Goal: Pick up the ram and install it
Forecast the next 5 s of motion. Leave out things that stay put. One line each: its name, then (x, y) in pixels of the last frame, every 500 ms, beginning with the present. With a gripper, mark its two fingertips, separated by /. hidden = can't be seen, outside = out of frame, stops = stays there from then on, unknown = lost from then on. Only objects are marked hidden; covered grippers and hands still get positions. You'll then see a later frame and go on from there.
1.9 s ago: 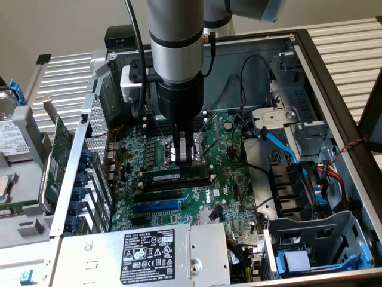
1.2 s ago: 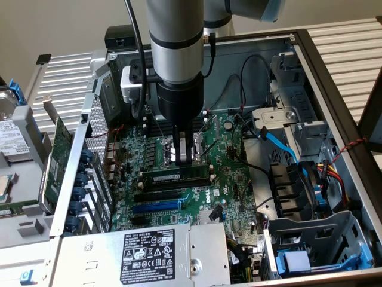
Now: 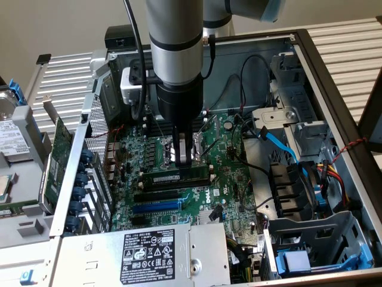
black robot gripper: (185, 176)/(185, 173) (185, 177)/(185, 174) (185, 177)/(185, 174) (185, 176)/(185, 173) (184, 175)/(184, 172) (184, 174)/(184, 171) (183, 173)/(183, 170) (182, 172)/(182, 170) (180, 172)/(180, 170) stops

